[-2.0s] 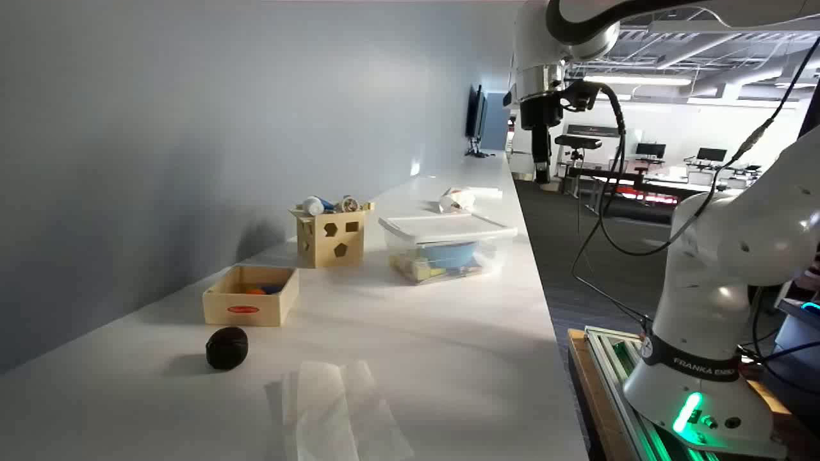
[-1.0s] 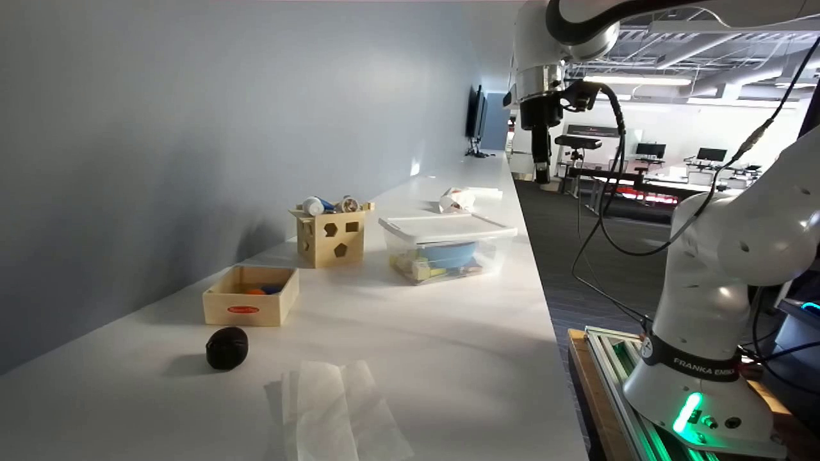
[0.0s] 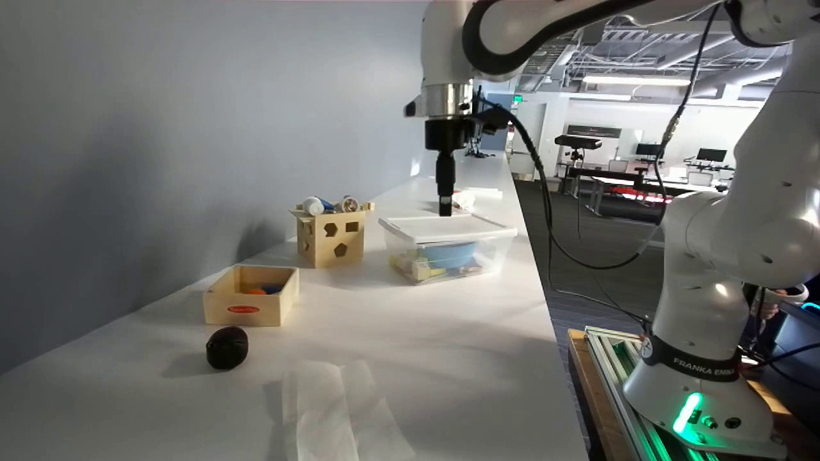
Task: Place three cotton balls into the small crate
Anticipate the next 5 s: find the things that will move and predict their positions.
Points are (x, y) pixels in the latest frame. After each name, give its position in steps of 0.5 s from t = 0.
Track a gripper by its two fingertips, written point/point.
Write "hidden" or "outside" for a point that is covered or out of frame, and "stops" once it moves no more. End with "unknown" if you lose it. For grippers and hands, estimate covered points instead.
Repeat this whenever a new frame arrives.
black yarn ball: (227, 348) (227, 348) (227, 348) (227, 348) (227, 348) (227, 348) (227, 348) (217, 340) (237, 303) (264, 260) (272, 256)
gripper: (445, 205)/(444, 215) (370, 231)/(366, 247) (362, 237)/(361, 254) (334, 248)/(330, 267) (285, 293)/(276, 324) (242, 308)/(226, 344) (238, 324)/(221, 360) (229, 337)/(220, 355) (229, 244)/(218, 256) (276, 230)/(266, 239) (278, 253)/(269, 263)

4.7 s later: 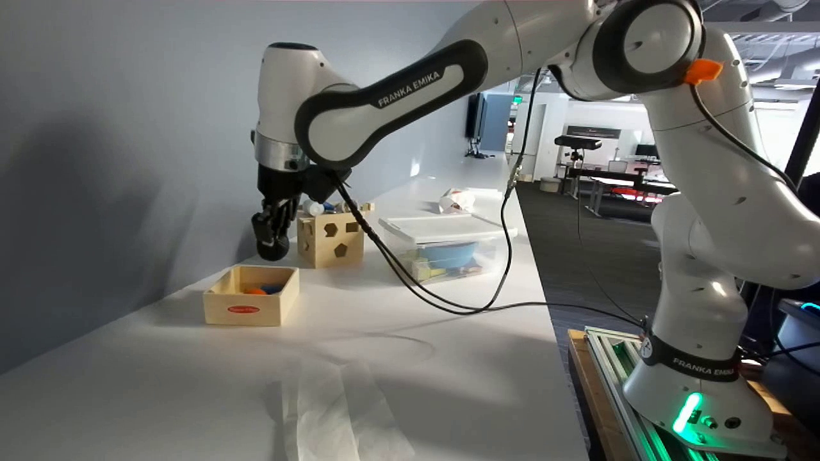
black yarn ball: (273, 246) (272, 262) (271, 278) stops
gripper: (279, 240)/(270, 250) (277, 258)/(268, 268) (279, 266)/(268, 280) (295, 222)/(269, 246) (359, 197)/(337, 225) (361, 198)/(338, 226) (364, 182)/(348, 207) (385, 164)/(369, 176) (371, 180)/(344, 187) (364, 177)/(333, 179) (352, 181)/(322, 182)

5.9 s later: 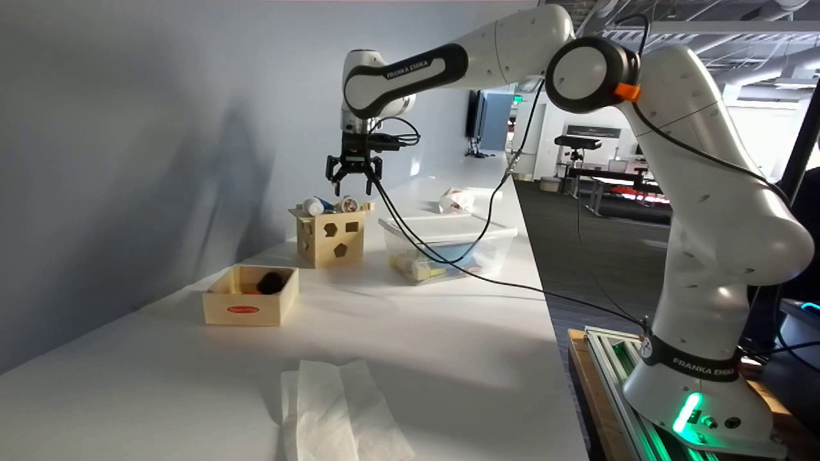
small cup with brown lid: (347, 205) (347, 200) (347, 194) (342, 187) (318, 210) (290, 247) (282, 249) (269, 263) (247, 277) (235, 284) (234, 284)
gripper: (368, 193)/(339, 195) (368, 203)/(341, 205) (359, 208)/(343, 209) (354, 193)/(338, 193) (325, 217)/(309, 219) (298, 253)/(285, 260) (289, 252)/(276, 260) (276, 267)/(263, 275) (265, 268)/(249, 278) (262, 243)/(235, 254) (289, 177)/(257, 178)

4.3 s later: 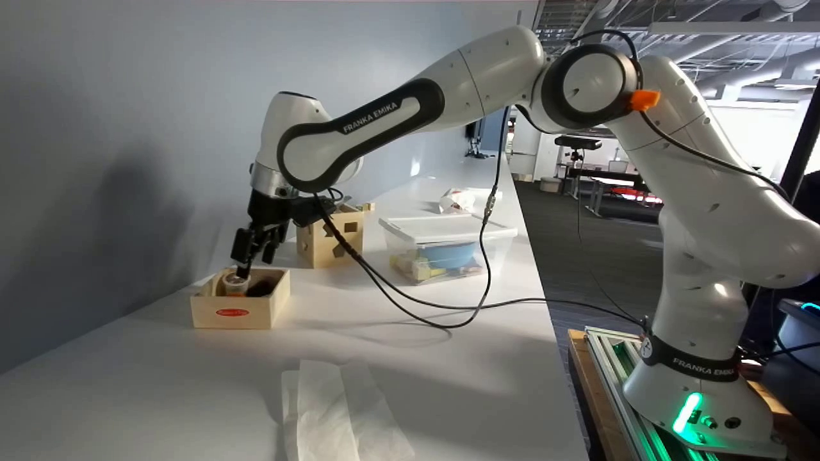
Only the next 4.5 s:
small white cup: hidden (313, 206) (313, 206) (313, 206) (313, 206) (313, 206) (300, 200) (276, 215) (250, 260) (236, 283)
gripper: (266, 262)/(243, 276) (271, 201)/(240, 206) (311, 180)/(279, 179) (333, 195)/(300, 196) (336, 200)/(302, 200) (328, 205)/(304, 206) (312, 199)/(300, 199) (277, 212)/(264, 212) (248, 273)/(237, 277) (243, 274)/(228, 282)

